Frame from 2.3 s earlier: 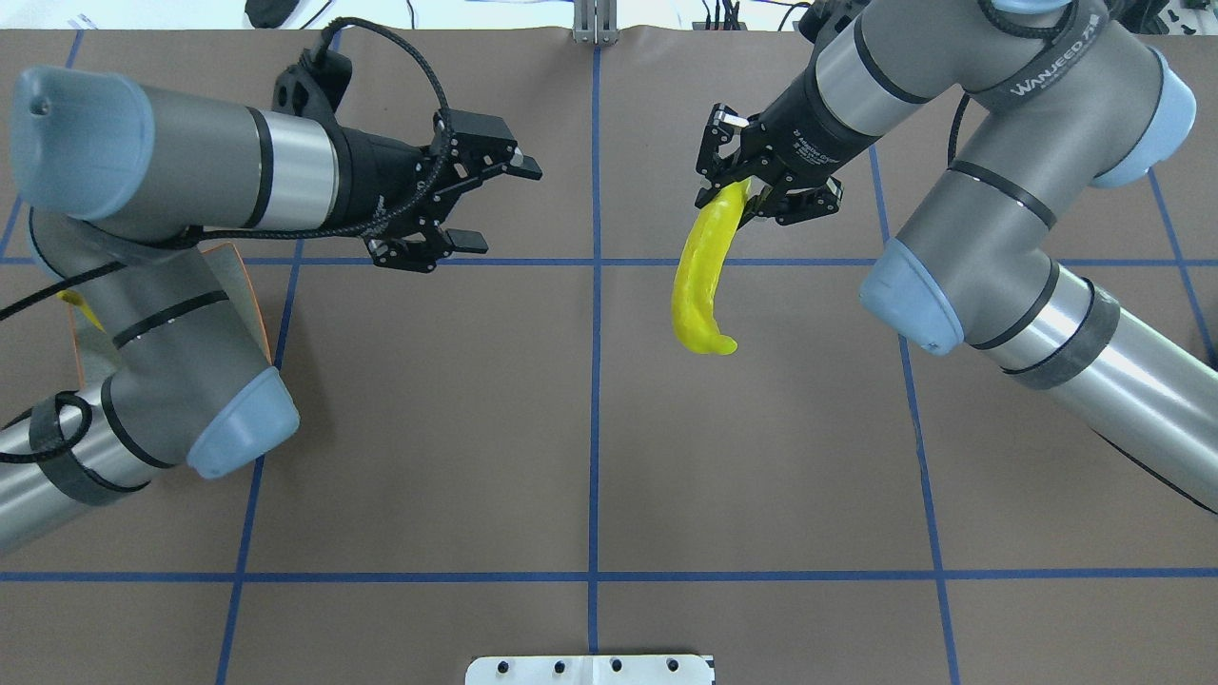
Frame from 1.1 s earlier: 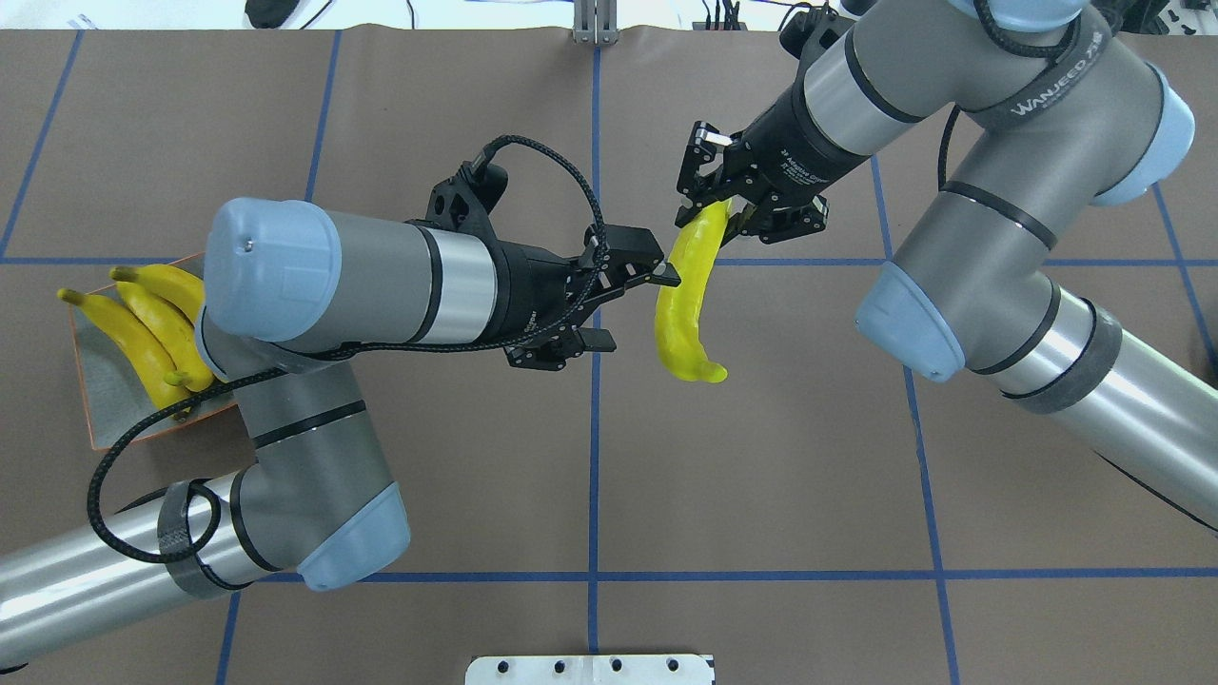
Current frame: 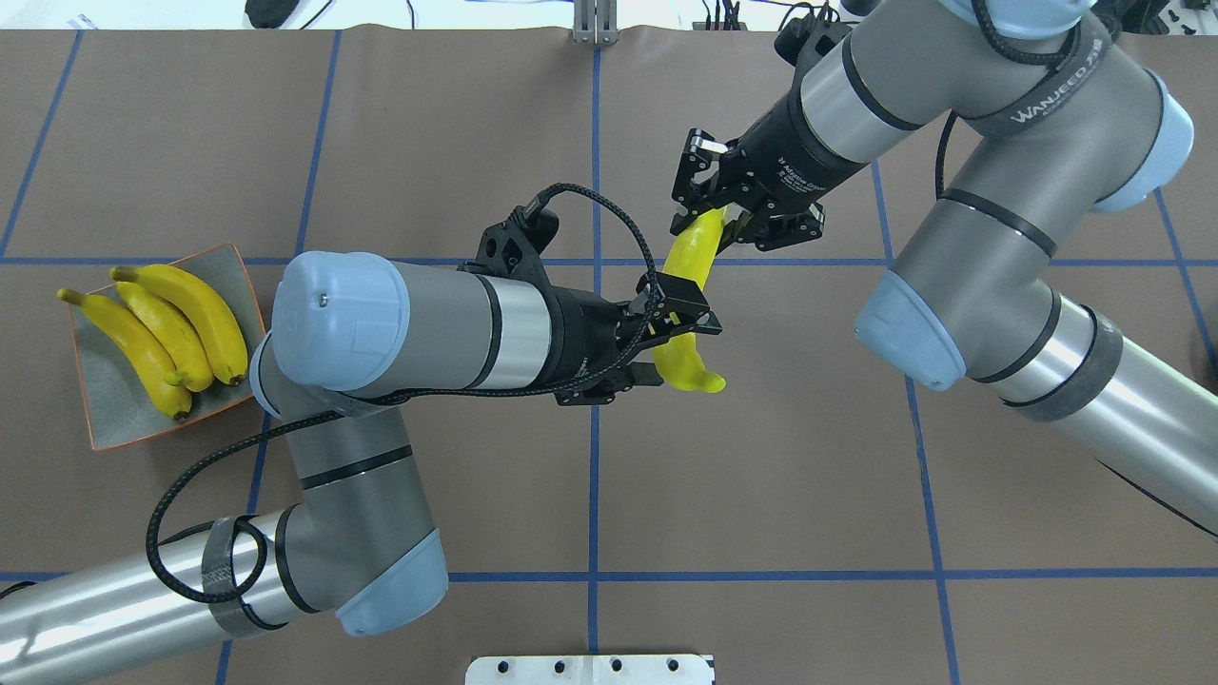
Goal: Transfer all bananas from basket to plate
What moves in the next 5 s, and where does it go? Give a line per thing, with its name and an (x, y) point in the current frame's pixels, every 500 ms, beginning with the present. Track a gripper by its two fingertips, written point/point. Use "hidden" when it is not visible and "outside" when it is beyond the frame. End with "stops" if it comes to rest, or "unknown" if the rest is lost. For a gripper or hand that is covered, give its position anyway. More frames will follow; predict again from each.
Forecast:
yellow banana: (683, 304) (684, 304) (685, 303) (647, 291) (511, 264) (293, 234) (102, 260) (74, 279) (76, 284) (82, 280) (96, 271)
robot's left gripper: (654, 374)/(715, 320) (682, 366)/(711, 341) (681, 368)/(707, 346) (668, 369)/(693, 347) (520, 332)/(543, 308) (268, 307)/(288, 279) (129, 332)/(144, 300) (91, 350)/(113, 321) (64, 349)/(97, 332) (55, 327)/(91, 320) (68, 305)/(105, 304)
robot's right gripper: (677, 230)/(708, 248) (679, 232)/(711, 250) (669, 220)/(729, 254) (676, 197)/(755, 243) (756, 135)/(830, 188) (844, 104)/(916, 148) (904, 97)/(977, 127) (914, 98)/(986, 124) stops

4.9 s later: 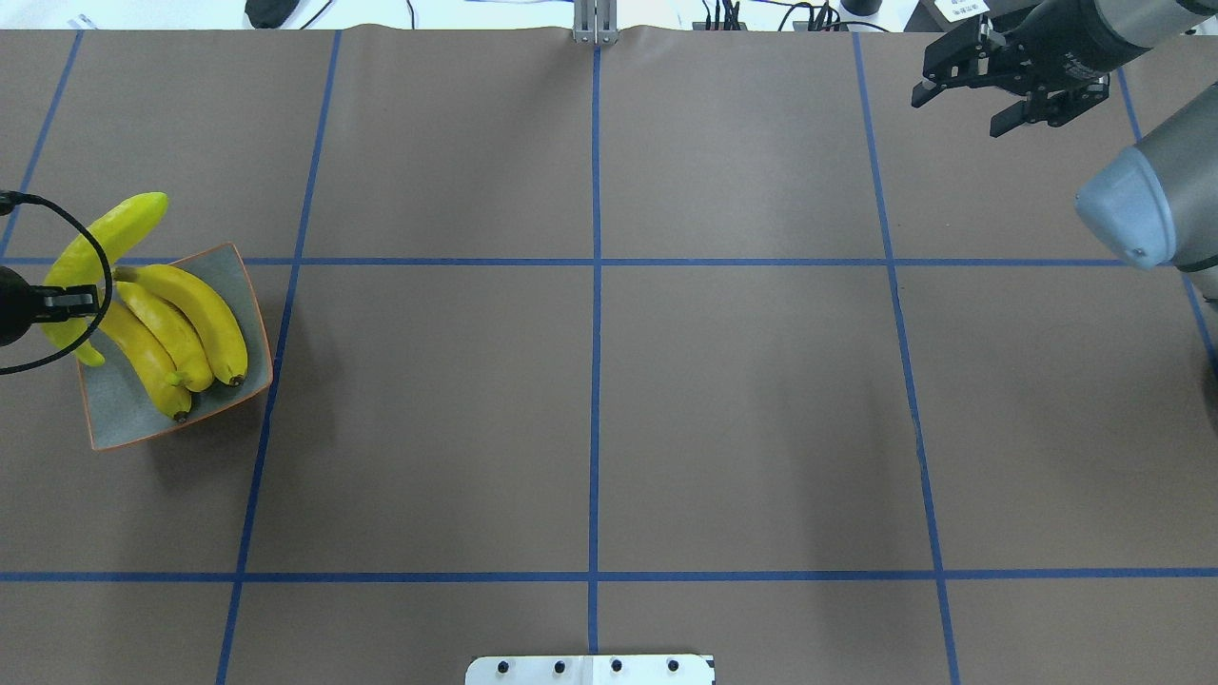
yellow banana: (89, 268) (131, 291) (148, 322) (147, 329) (150, 341) stops
robot's left gripper: (63, 304)/(100, 302) (110, 334)/(145, 336) (107, 349)/(141, 354) (104, 352)/(142, 358) (78, 343)/(161, 360) outside/(65, 279) outside outside outside outside outside
robot's right gripper: (916, 101)/(989, 127) (920, 104)/(992, 130) (922, 107)/(994, 133) (923, 107)/(995, 134) (928, 105)/(1000, 132) (1019, 102)/(1094, 115) (1198, 139)/outside outside outside outside outside

